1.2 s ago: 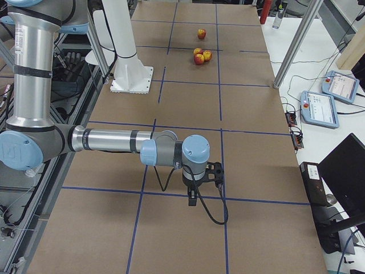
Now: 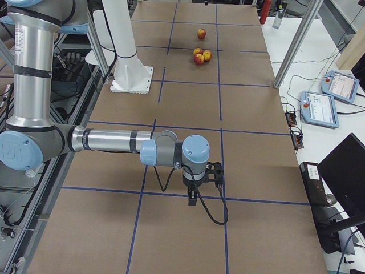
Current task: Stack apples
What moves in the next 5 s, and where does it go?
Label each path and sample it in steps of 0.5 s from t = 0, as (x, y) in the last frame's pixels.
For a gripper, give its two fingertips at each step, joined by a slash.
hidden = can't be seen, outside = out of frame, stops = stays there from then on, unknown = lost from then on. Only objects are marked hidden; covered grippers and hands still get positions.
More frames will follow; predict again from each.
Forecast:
red-yellow apple: (201, 34) (201, 34) (201, 34) (201, 34) (201, 34) (201, 34) (200, 33) (201, 35) (205, 39) (206, 44) (203, 47)
right gripper: outside outside (205, 30)/(205, 26) (204, 33)/(204, 28) (203, 35)/(203, 31) (201, 36)/(201, 33) (199, 36)/(200, 32) (201, 37)/(201, 34) (206, 42)/(205, 38) (208, 46)/(206, 43) (206, 49)/(204, 46)

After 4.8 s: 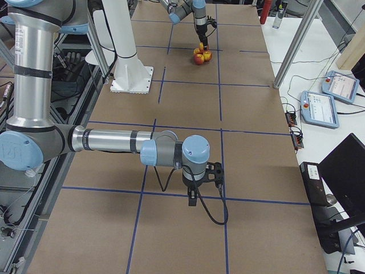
right gripper: (206, 49)/(204, 46) (205, 50)/(204, 46) (205, 49)/(203, 46) (206, 49)/(203, 45) (206, 48)/(203, 44) (207, 38)/(206, 35) (209, 27)/(209, 24) outside outside outside outside

